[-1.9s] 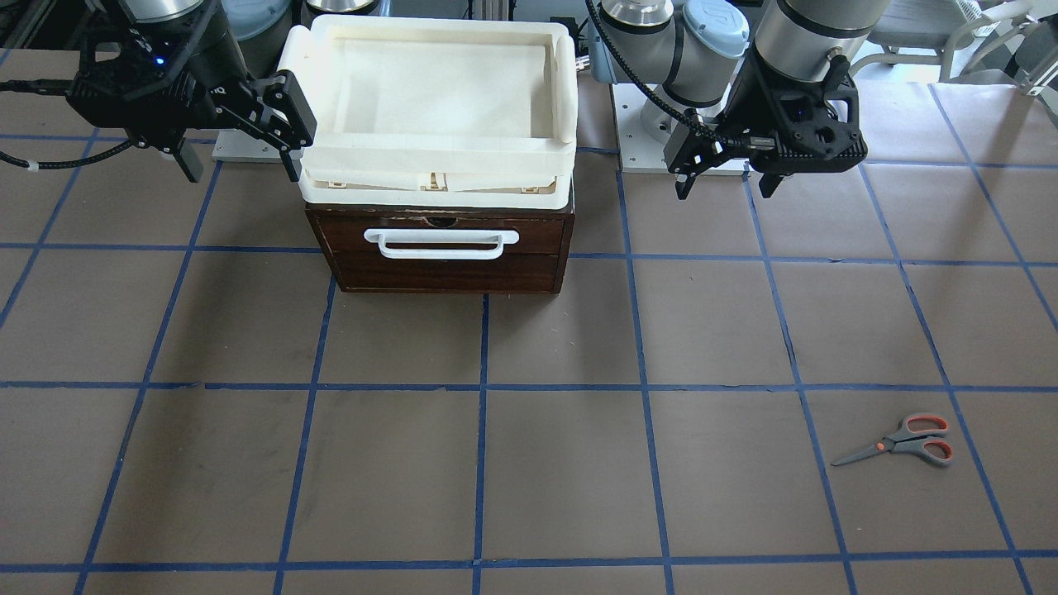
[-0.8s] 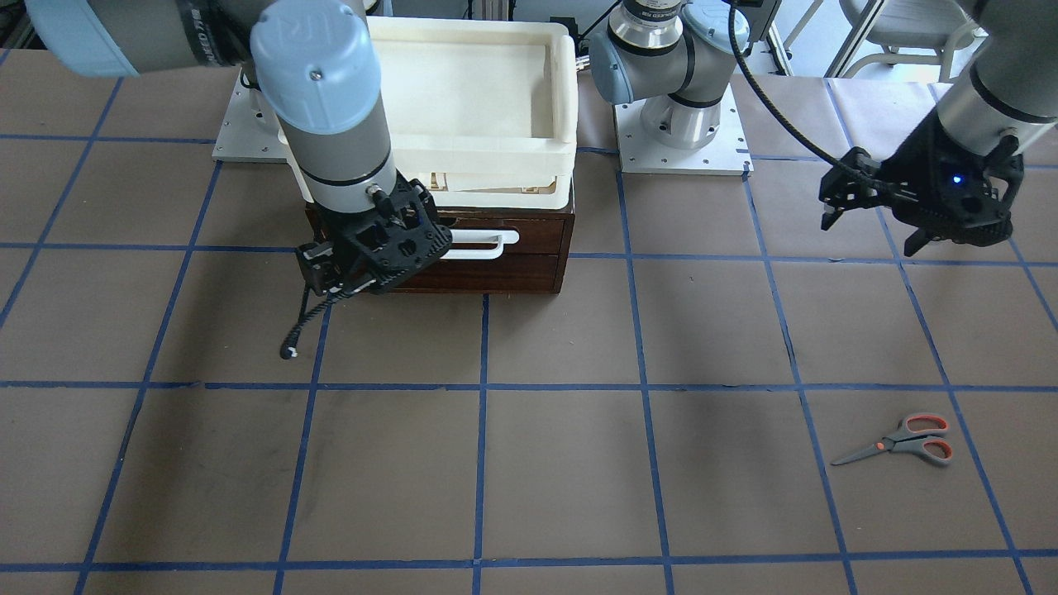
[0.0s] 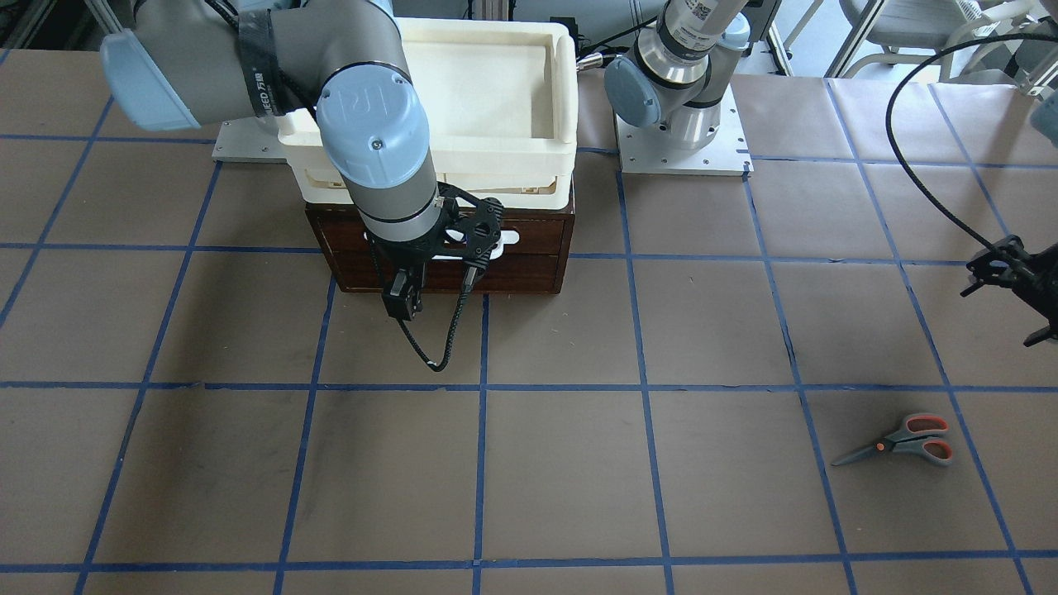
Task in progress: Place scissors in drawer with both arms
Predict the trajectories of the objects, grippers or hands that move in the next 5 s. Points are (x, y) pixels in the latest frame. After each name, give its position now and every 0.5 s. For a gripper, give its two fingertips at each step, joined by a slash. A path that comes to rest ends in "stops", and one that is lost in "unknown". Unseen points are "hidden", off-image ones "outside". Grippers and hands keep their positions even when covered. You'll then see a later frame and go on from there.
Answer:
scissors with orange and grey handles: (904, 441) (904, 441) (904, 441) (904, 441) (904, 441) (904, 441) (905, 441) (906, 441) (915, 441) (925, 440) (928, 431)
robot's left gripper: (1021, 341)/(963, 296) (1001, 400)/(964, 346) (986, 433)/(955, 377) (959, 463)/(926, 404) (954, 469)/(915, 413) (929, 468)/(898, 415) (918, 467)/(891, 418) (907, 459)/(891, 431) (904, 456)/(893, 436) (914, 454)/(902, 433) (927, 443)/(914, 422)
robot's right gripper: (435, 242)/(415, 303) (437, 241)/(428, 303) (434, 243)/(428, 304) (431, 244)/(427, 306) (428, 251)/(426, 313) (432, 276)/(430, 339) (416, 293)/(414, 359) (407, 291)/(405, 357) (407, 283)/(406, 348) stops

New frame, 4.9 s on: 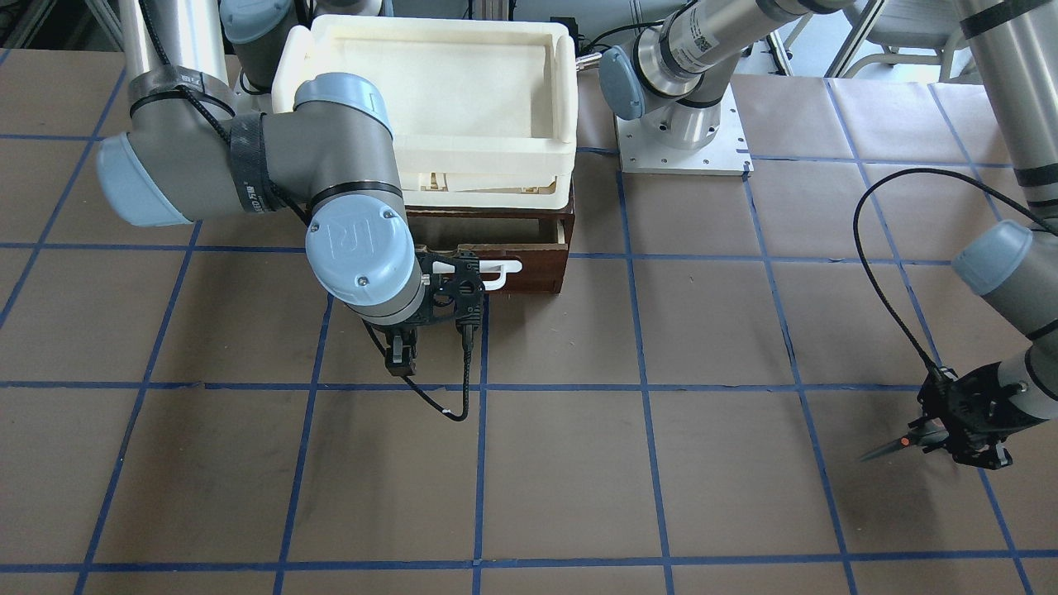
scissors with orange and grey handles: (931, 436) (920, 415) (909, 385) (897, 368) (885, 355) (879, 352) (872, 348) (868, 346) (864, 343) (854, 340) (841, 337)
wooden drawer with white handle: (441, 250) (441, 250) (441, 250) (441, 256) (440, 265) (440, 271) (440, 277) (440, 281) stops
robot's left gripper: (924, 449)/(912, 428) (922, 430)/(909, 407) (907, 395)/(894, 372) (902, 383)/(890, 359) (883, 369)/(871, 345) (880, 366)/(868, 341) (873, 364)/(862, 339) (869, 360)/(857, 336) (867, 357)/(856, 333) stops
robot's right gripper: (409, 285)/(409, 349) (419, 276)/(416, 341) (423, 277)/(421, 341) (426, 303)/(425, 367) (418, 312)/(416, 377) (416, 320)/(414, 385) (415, 341)/(416, 407) (415, 352)/(417, 418) (409, 361)/(410, 430) (378, 358)/(373, 431) (269, 274)/(239, 350)

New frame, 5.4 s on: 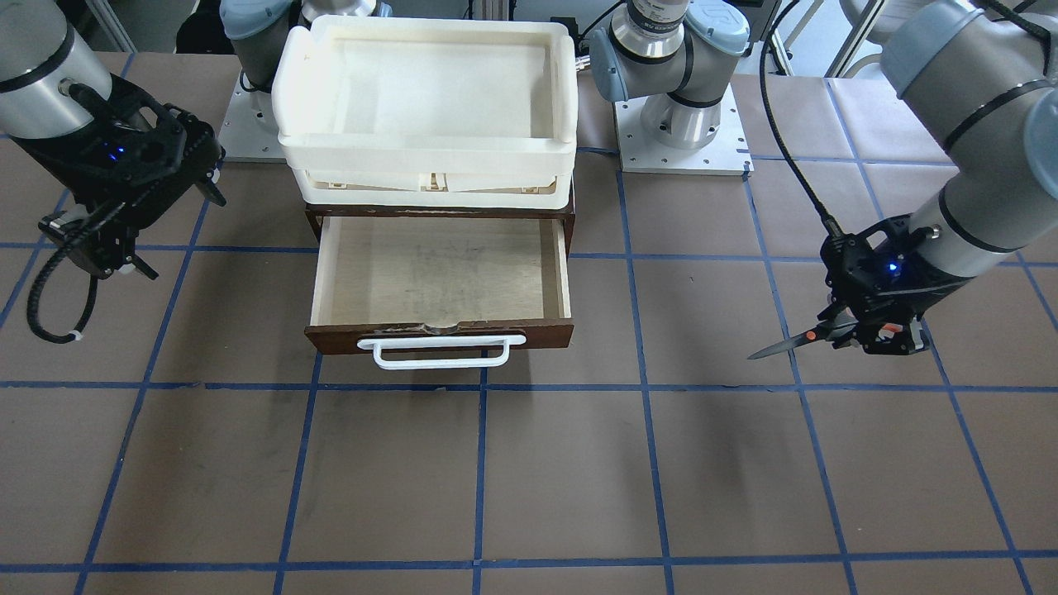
scissors with orange and grey handles: (830, 334) (689, 298) (581, 273) (538, 269) (498, 266) (486, 268) (485, 274) (480, 277) (476, 279) stops
robot's left gripper: (833, 344)/(819, 321) (692, 316)/(680, 293) (559, 275)/(550, 253) (509, 257)/(503, 235) (490, 277)/(487, 255) (479, 279)/(476, 257) (478, 282)/(475, 261) (470, 291)/(467, 269) stops
robot's right gripper: (219, 204)/(154, 269) (221, 200)/(126, 230) (204, 229)/(102, 235) (245, 229)/(145, 231) (255, 230)/(155, 232) stops

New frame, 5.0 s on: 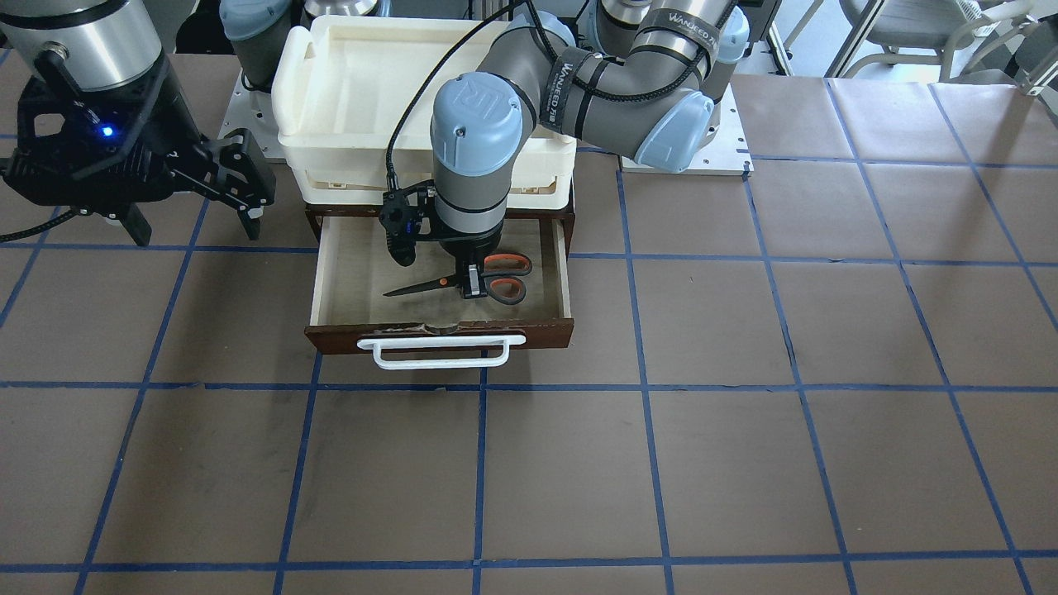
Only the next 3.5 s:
robot's left gripper: (466, 290)/(463, 269) (466, 298)/(460, 259) (466, 285)/(458, 241) (518, 247)/(500, 201) (636, 233)/(596, 187) (758, 207)/(681, 182) (779, 184)/(702, 179) (776, 175)/(699, 173)

